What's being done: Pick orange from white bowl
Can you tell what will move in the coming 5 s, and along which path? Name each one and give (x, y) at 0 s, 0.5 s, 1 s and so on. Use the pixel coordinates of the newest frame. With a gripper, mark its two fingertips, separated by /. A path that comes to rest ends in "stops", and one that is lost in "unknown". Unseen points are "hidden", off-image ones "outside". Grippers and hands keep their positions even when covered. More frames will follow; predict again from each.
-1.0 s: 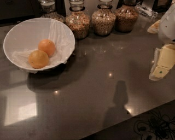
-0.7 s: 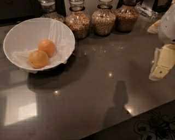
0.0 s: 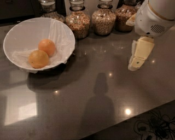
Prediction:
robot gripper: (132, 69)/(127, 24) (114, 60)/(108, 16) (106, 56)/(101, 9) (102, 56)/(96, 9) (93, 56)/(84, 12) (79, 55)/(68, 15) (66, 54)/(51, 19) (65, 53)/(49, 19) (63, 53)/(48, 20) (60, 53)/(44, 21) (55, 53)/(39, 23)

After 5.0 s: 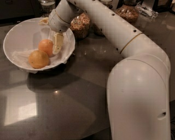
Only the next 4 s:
reddish orange: (47, 48) (47, 48) (47, 48) (47, 48) (46, 48) (45, 48) (45, 47) (47, 41) (51, 35)
robot gripper: (55, 53)/(39, 23) (53, 54)/(38, 28) (51, 55)/(38, 33) (51, 56)/(39, 37) (50, 56)/(39, 40) (49, 56)/(38, 42) (48, 56)/(38, 43) (50, 50)/(40, 35) (53, 45)/(43, 28)

